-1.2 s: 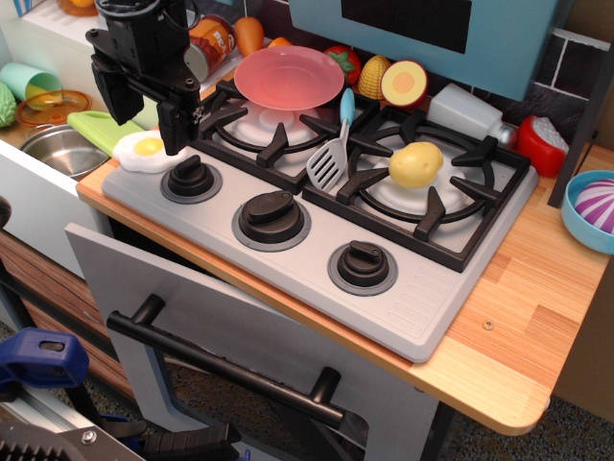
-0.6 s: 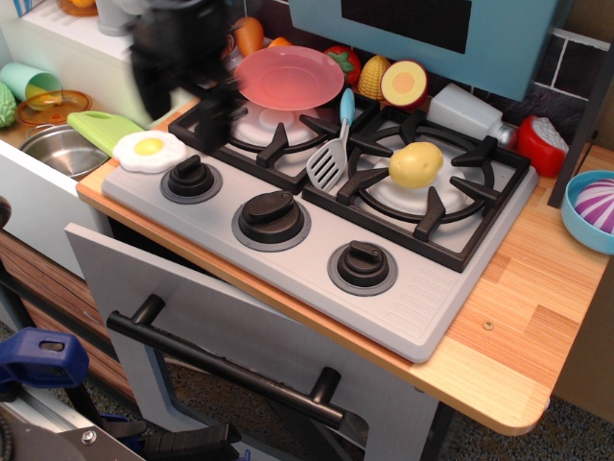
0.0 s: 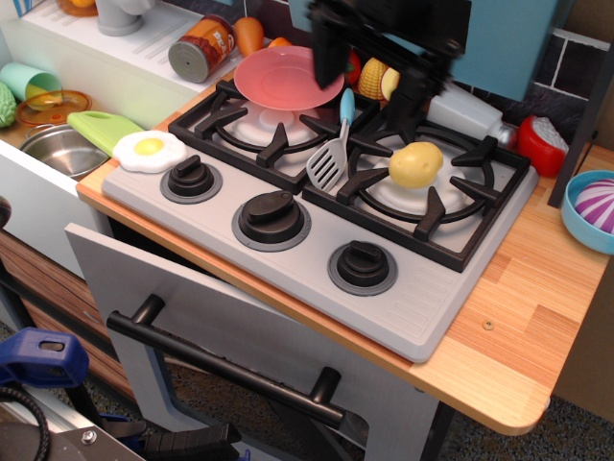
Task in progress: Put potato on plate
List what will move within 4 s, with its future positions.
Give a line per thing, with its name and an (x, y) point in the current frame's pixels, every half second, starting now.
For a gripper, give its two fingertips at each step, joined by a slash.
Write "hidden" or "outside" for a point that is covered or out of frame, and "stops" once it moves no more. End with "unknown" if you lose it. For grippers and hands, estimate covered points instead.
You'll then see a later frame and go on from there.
yellow potato: (415, 164) (415, 164) (415, 164) (420, 165) (417, 154) (389, 67) (343, 53) (296, 70) (275, 76)
black robot gripper: (325, 86)/(395, 130) (386, 106)/(450, 145) (389, 145)/(446, 185) (399, 154)/(451, 192) (402, 148)/(443, 178) (377, 63)/(413, 91) (335, 47)/(366, 73) (293, 62)/(319, 86) (267, 55)/(298, 90)

